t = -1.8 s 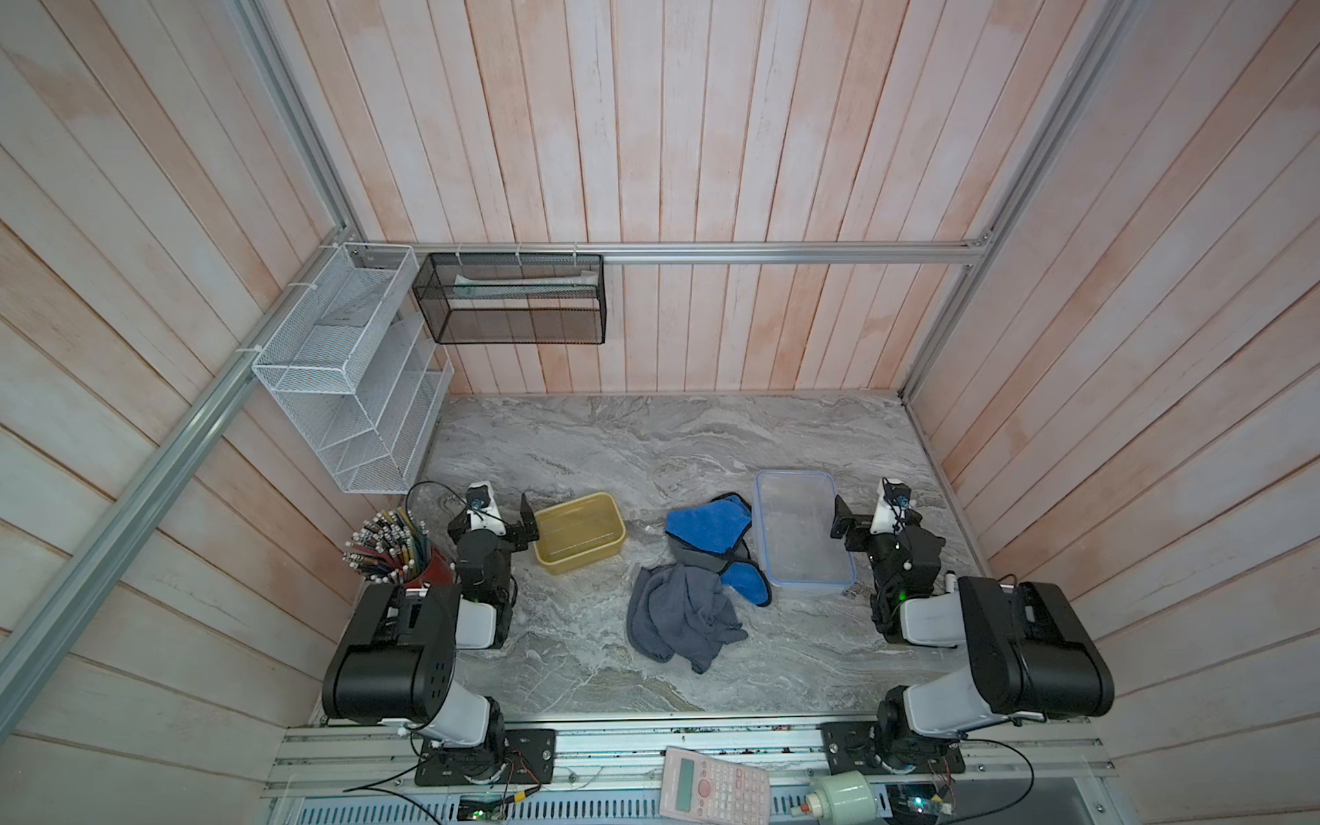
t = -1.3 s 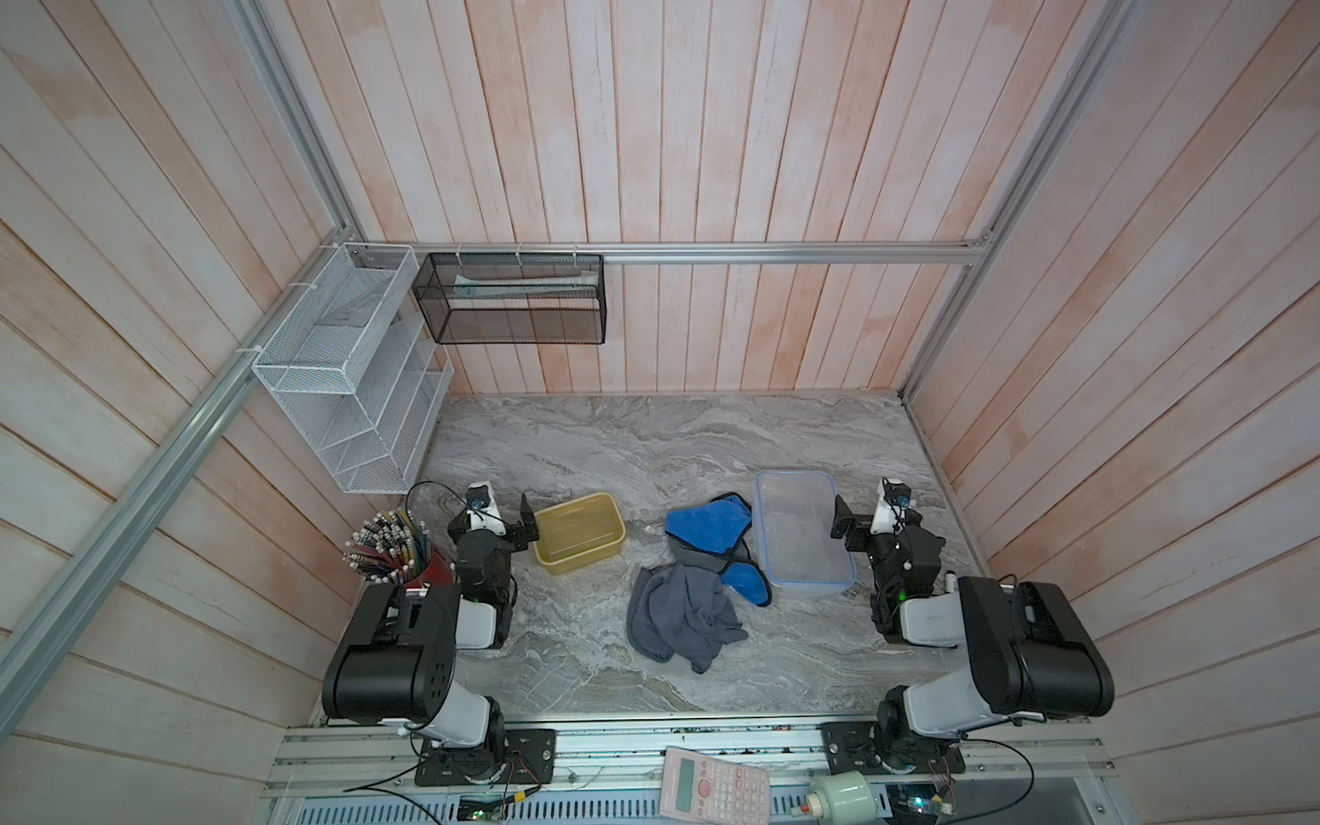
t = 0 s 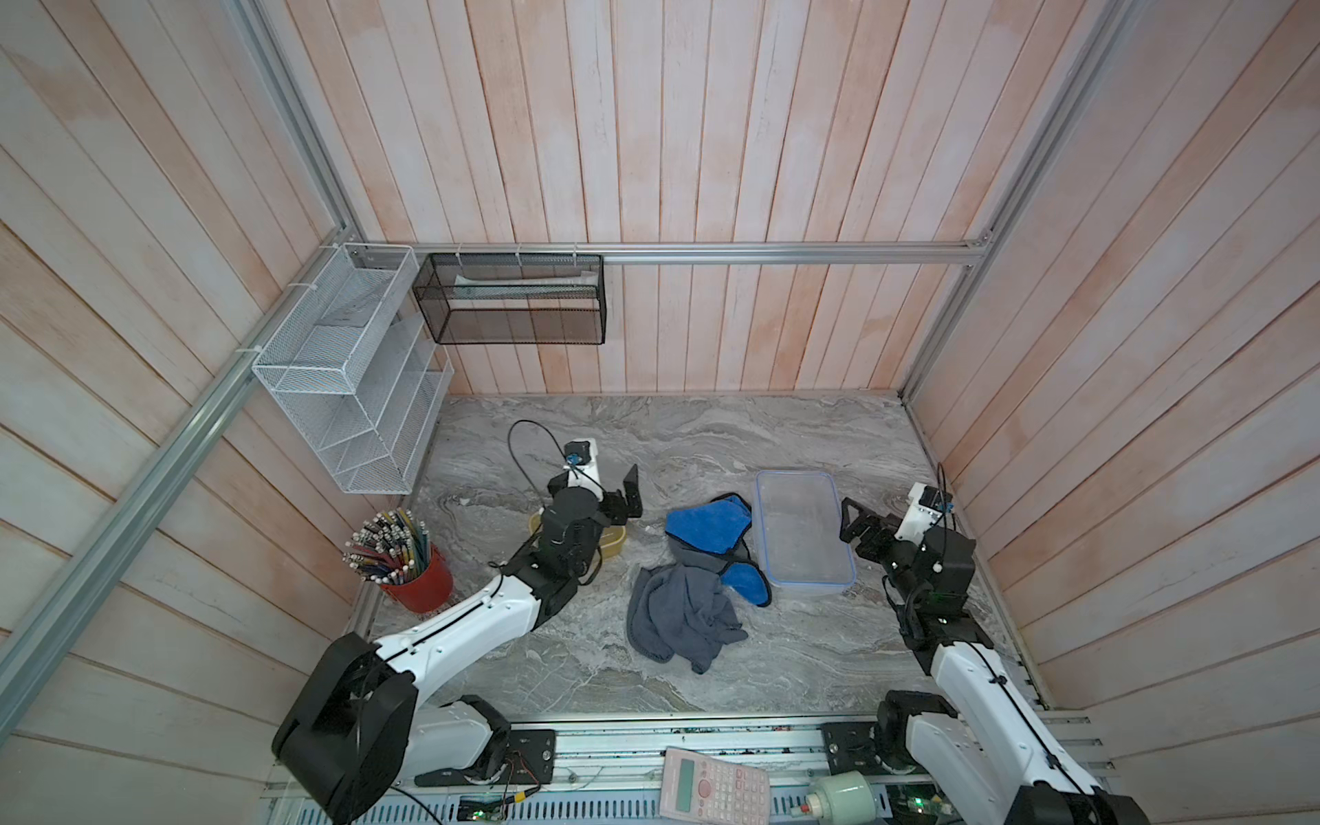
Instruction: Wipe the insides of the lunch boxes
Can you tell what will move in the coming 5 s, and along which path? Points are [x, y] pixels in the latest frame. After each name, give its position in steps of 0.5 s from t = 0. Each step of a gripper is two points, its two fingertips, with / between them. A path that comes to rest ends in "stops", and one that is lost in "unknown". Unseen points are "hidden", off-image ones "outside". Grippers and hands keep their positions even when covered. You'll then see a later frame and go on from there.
robot's left gripper: [582, 467]/[635, 467] [703, 485]/[754, 494] [731, 516]/[779, 521] [736, 529]/[782, 528] [740, 527]/[782, 523] [730, 515]/[769, 507] [736, 522]/[775, 514] [739, 521]/[775, 512] [745, 520]/[780, 513] stops
robot's right gripper: [848, 500]/[889, 517] [856, 522]/[883, 546] [846, 527]/[864, 550] [840, 524]/[851, 545] [823, 521]/[831, 541] [831, 507]/[838, 532] [835, 511]/[838, 533] [829, 511]/[829, 529] [833, 513]/[834, 534] [834, 519]/[833, 538] [836, 523]/[835, 535]

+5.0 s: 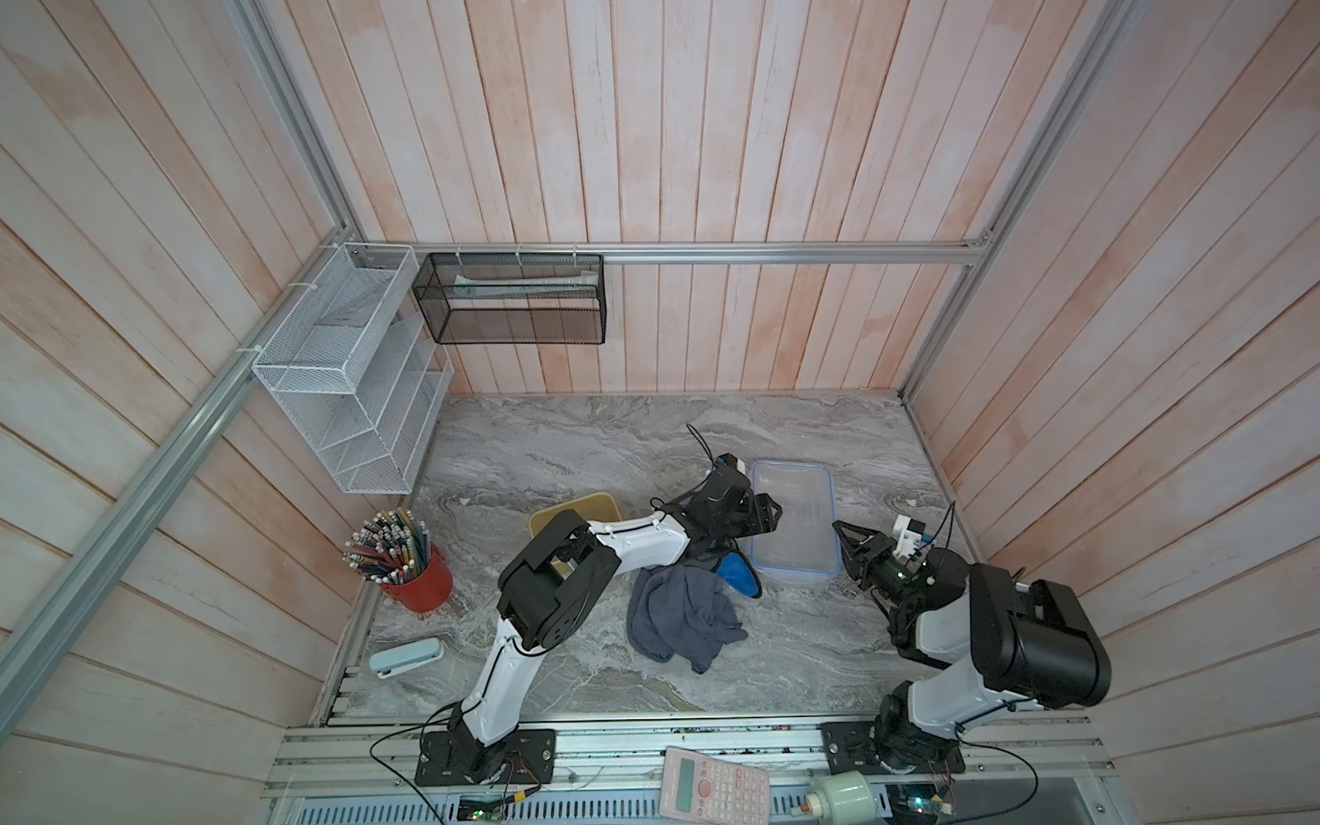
robot's right gripper: [836, 523]/[835, 535] [837, 525]/[837, 533] [838, 526]/[839, 533] [841, 525]/[842, 535] [843, 529]/[841, 550] [844, 528]/[840, 543] [848, 527]/[847, 530] [853, 522]/[851, 540] [848, 525]/[847, 545] [852, 530]/[856, 555] [855, 540]/[859, 565]

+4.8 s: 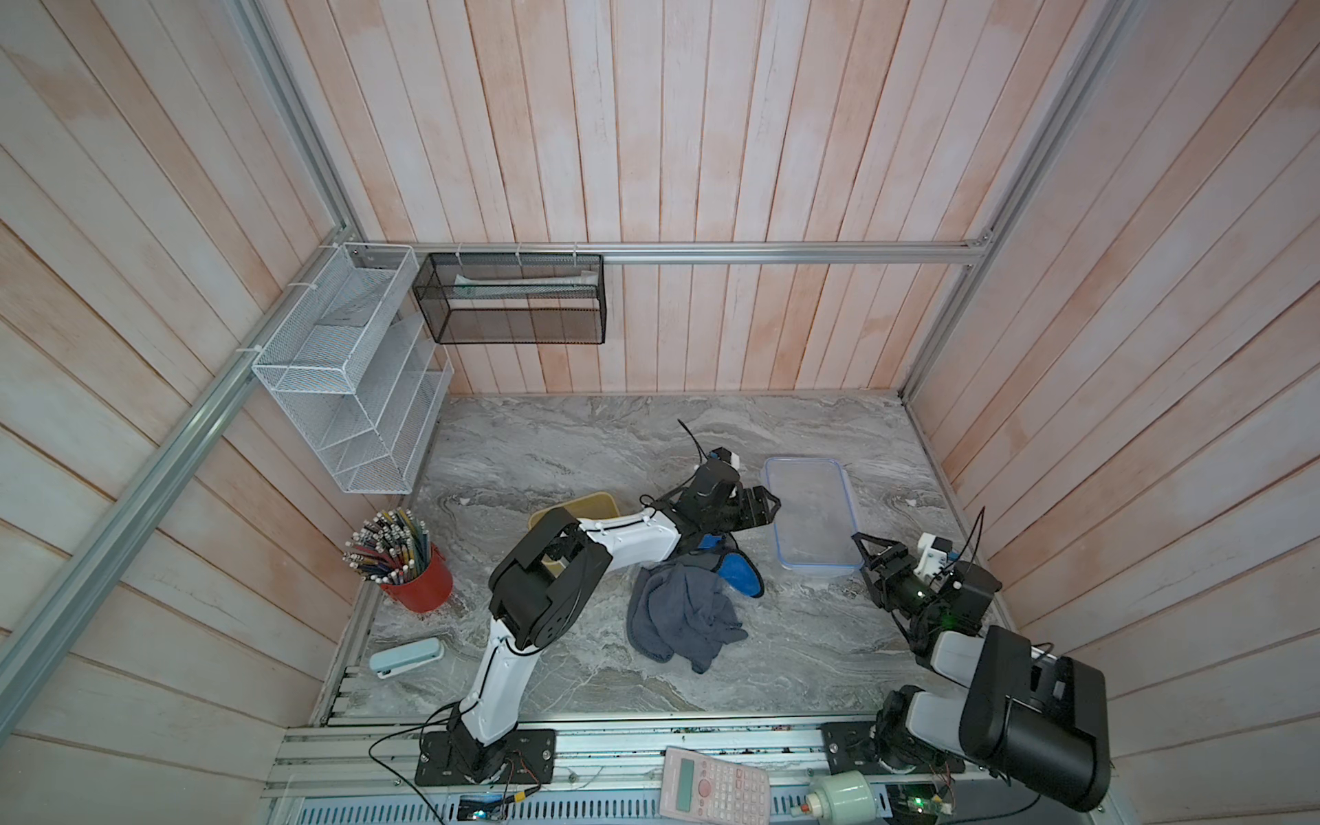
robot's left gripper: [748, 512]/[781, 504] [757, 463]/[794, 458] [758, 448]/[792, 451] [778, 445]/[803, 454] [771, 454]/[786, 461] [760, 466]/[775, 473] [759, 494]/[781, 498] [755, 467]/[783, 469] [766, 486]/[793, 489] [767, 498]/[793, 502] [754, 502]/[781, 501]
robot's right gripper: [857, 536]/[860, 562] [851, 553]/[856, 577] [846, 548]/[850, 572] [836, 553]/[839, 578] [839, 544]/[842, 568] [858, 530]/[860, 556] [886, 517]/[888, 547] [879, 536]/[883, 563] [877, 540]/[878, 560] [884, 532]/[885, 552] [898, 528]/[897, 552]

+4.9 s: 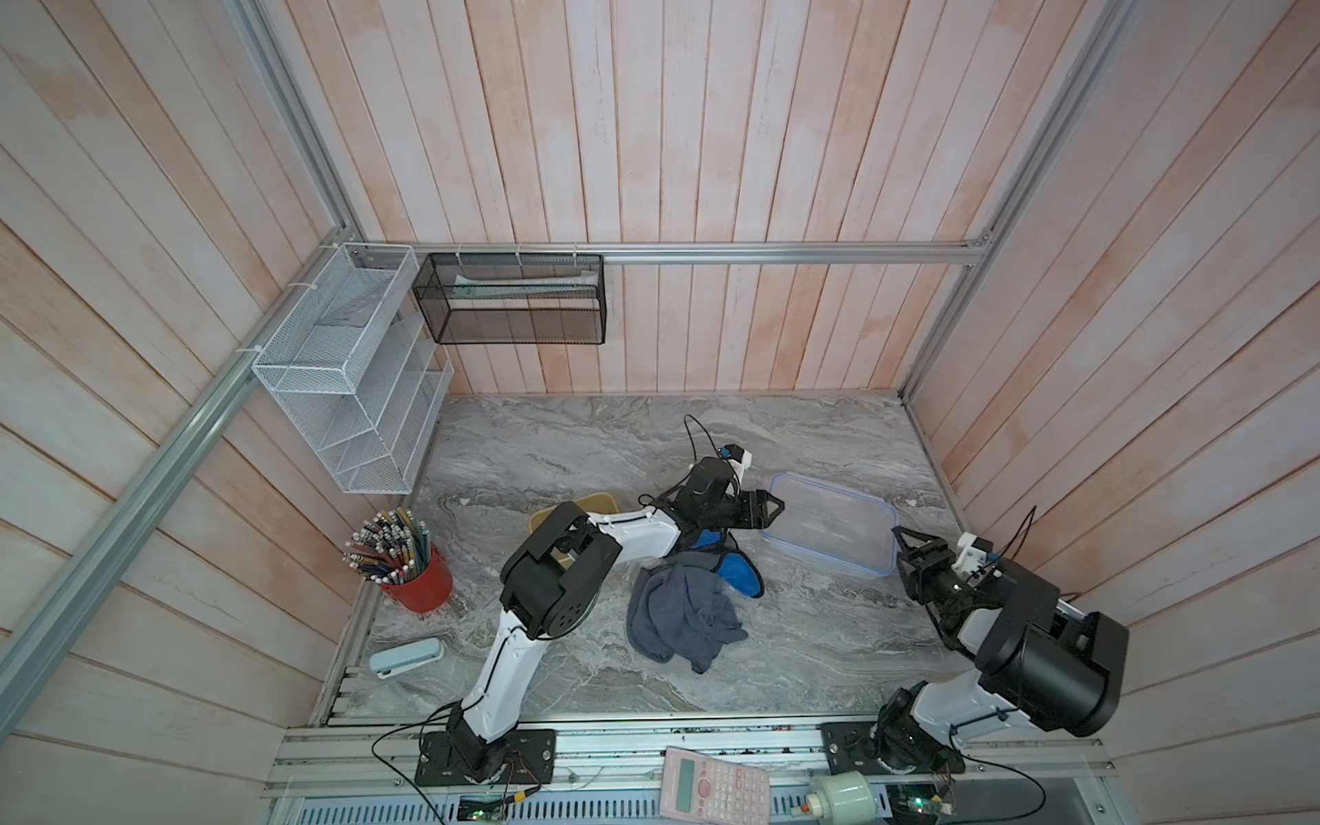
robot's left gripper: [757, 505]/[783, 505] [763, 494]/[791, 493] [763, 502]/[791, 500] [764, 500]/[794, 498] [766, 496]/[797, 496] [766, 500]/[796, 500] [768, 507]/[797, 504] [768, 510]/[796, 506] [761, 503]/[791, 499] [756, 504]/[785, 500] [745, 485]/[775, 475]
robot's right gripper: [896, 529]/[896, 555] [890, 528]/[889, 548] [889, 528]/[888, 539] [892, 529]/[892, 538] [893, 528]/[895, 538] [892, 524]/[892, 534] [894, 511]/[892, 529] [899, 507]/[895, 519] [896, 512]/[895, 517] [891, 511]/[892, 533] [920, 518]/[930, 550]

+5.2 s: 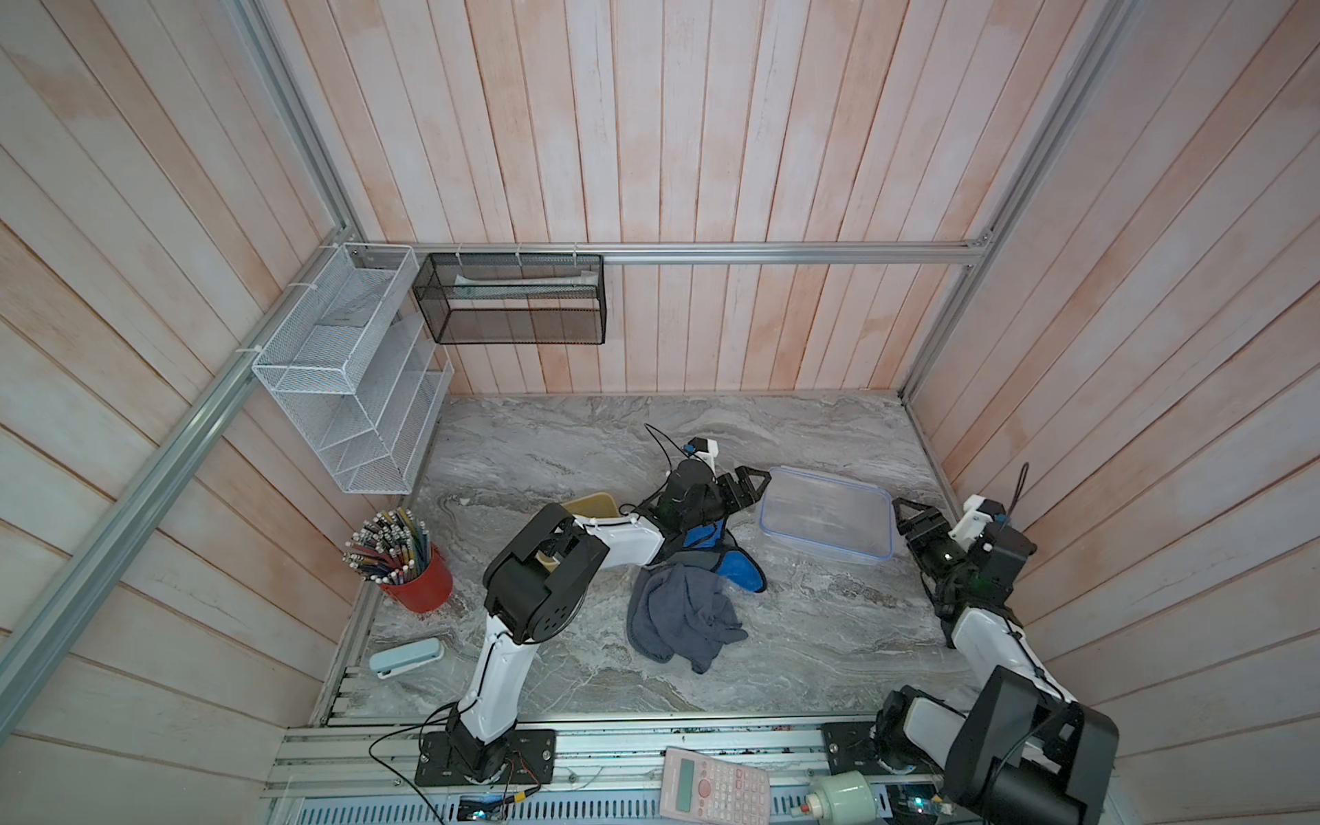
robot's left gripper: [741, 490]/[769, 475] [749, 498]/[772, 477] [753, 503]/[770, 480] [761, 500]/[773, 481] [761, 498]/[769, 485] [758, 493]/[761, 487] [757, 500]/[767, 486] [750, 494]/[766, 474] [739, 509]/[767, 486] [761, 513]/[795, 492] [754, 497]/[786, 477]
robot's right gripper: [898, 501]/[910, 523] [857, 506]/[860, 510] [856, 507]/[858, 509] [857, 509]/[859, 511] [857, 509]/[858, 510] [855, 508]/[856, 509] [852, 504]/[856, 508] [864, 488]/[887, 512] [920, 503]/[941, 536] [891, 489]/[904, 516] [874, 494]/[886, 516]

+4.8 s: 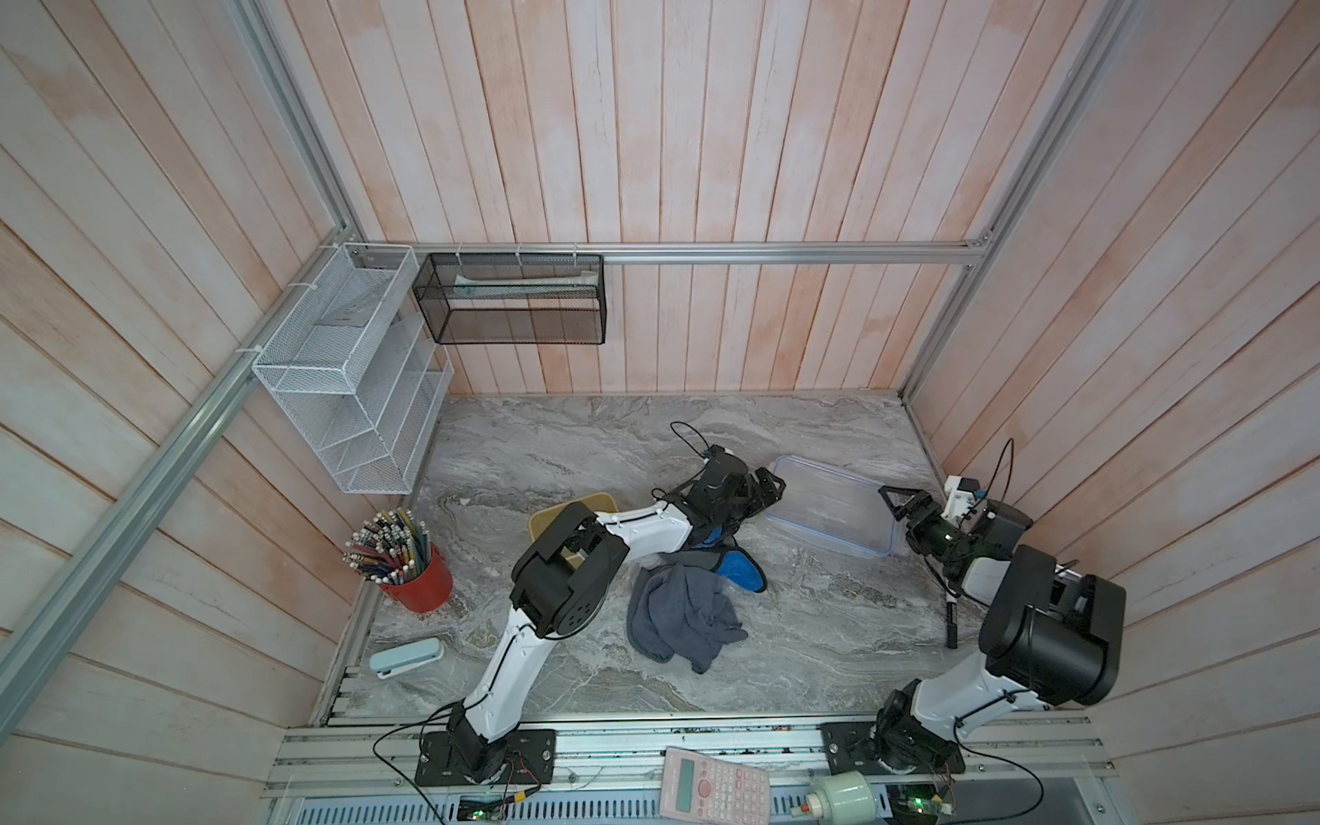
clear lunch box with blue-rimmed lid: [833, 507] [827, 507] [821, 507] [818, 507] [818, 505] [817, 509] [821, 510] [828, 504] [823, 495] [811, 478] [779, 466]
robot's left gripper: [752, 505]/[785, 484] [752, 475]/[784, 456] [759, 470]/[790, 456] [740, 481]/[773, 466] [745, 480]/[778, 465] [751, 479]/[782, 463] [750, 482]/[779, 465] [735, 477]/[763, 459] [721, 484]/[749, 465] [708, 480]/[736, 460] [682, 487]/[710, 466]
robot's right gripper: [882, 489]/[894, 512] [864, 507]/[876, 528] [868, 527]/[881, 553] [863, 530]/[873, 552] [867, 524]/[875, 538] [842, 529]/[851, 537] [850, 524]/[854, 526] [844, 518]/[848, 518] [833, 510]/[837, 510] [806, 487]/[811, 487] [774, 469]/[779, 469]

